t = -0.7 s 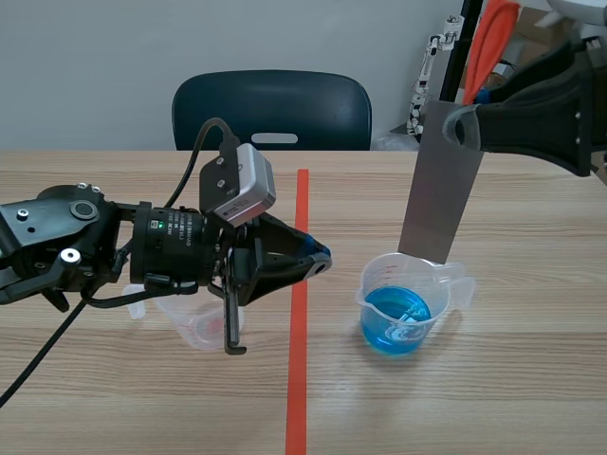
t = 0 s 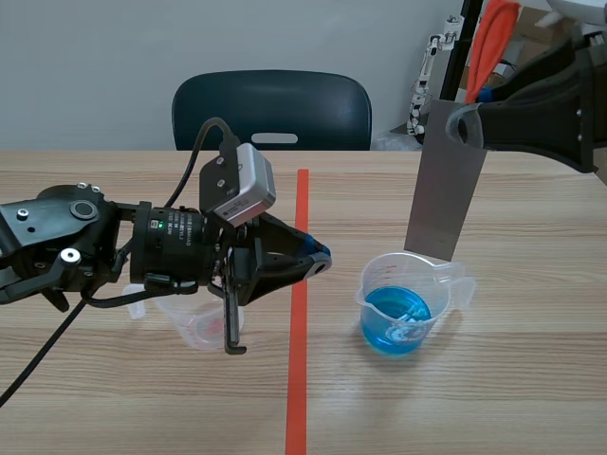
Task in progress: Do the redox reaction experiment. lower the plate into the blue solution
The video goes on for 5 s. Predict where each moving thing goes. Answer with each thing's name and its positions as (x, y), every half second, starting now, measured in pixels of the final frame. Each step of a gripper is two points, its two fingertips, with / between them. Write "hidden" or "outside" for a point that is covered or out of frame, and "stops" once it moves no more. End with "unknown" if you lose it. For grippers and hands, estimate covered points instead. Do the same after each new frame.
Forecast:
metal plate with red ribbon loop: (446, 177) (445, 176) (445, 177) (444, 187) (434, 205) (424, 219) (415, 233) (410, 248) (410, 264) (408, 281) (410, 289)
robot's left gripper: (323, 261)/(323, 261) (323, 261)/(323, 261) (315, 254)/(315, 254) (166, 257)/(166, 257) (61, 349)/(61, 349) outside outside (128, 404)/outside stops
robot's right gripper: (456, 118)/(456, 117) (456, 116)/(456, 115) (456, 116)/(456, 115) (455, 123)/(455, 122) (439, 149)/(439, 148) (429, 158)/(430, 157) (412, 188)/(412, 187) (405, 203)/(406, 202) (410, 219)/(410, 218) (405, 243)/(405, 242) (419, 260)/(419, 258)

